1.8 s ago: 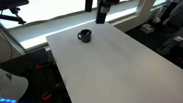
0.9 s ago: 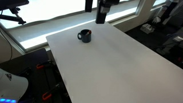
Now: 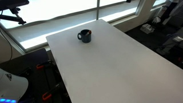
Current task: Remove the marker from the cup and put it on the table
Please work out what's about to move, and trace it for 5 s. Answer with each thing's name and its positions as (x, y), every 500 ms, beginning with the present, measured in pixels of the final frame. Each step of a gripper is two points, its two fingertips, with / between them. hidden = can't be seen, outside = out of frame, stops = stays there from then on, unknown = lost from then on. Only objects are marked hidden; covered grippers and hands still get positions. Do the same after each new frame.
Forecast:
gripper: (127, 2)/outside (124, 1)/outside outside (122, 1)/outside (124, 1)/(107, 0) outside/(110, 1) (116, 1)/(106, 2) outside/(105, 2) (110, 4)/(104, 6) (108, 7)/(102, 9) (101, 18)/(96, 19)

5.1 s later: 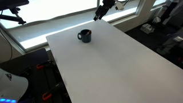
gripper: (99, 19)/(95, 20) (99, 21)/(95, 22) (94, 23)/(92, 25) (92, 26)/(90, 27) (95, 27)/(95, 30) (92, 25)/(94, 28) (93, 26)/(94, 29) (93, 29)/(95, 33) (93, 30)/(95, 34) (89, 27)/(93, 32) (89, 28)/(92, 32)

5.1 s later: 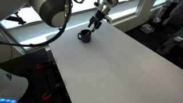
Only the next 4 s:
marker with red cap: (87, 35) (87, 35) (87, 35) (87, 35) (87, 36) (87, 34) (90, 25) (98, 19) (103, 23)
gripper: (89, 28)/(92, 32) (88, 29)/(92, 33) (88, 30)/(91, 34) (89, 32)/(89, 33) (89, 32)/(89, 33) (89, 31)/(90, 32) (92, 18)/(92, 19) (100, 10)/(101, 11) (105, 21)/(105, 21)

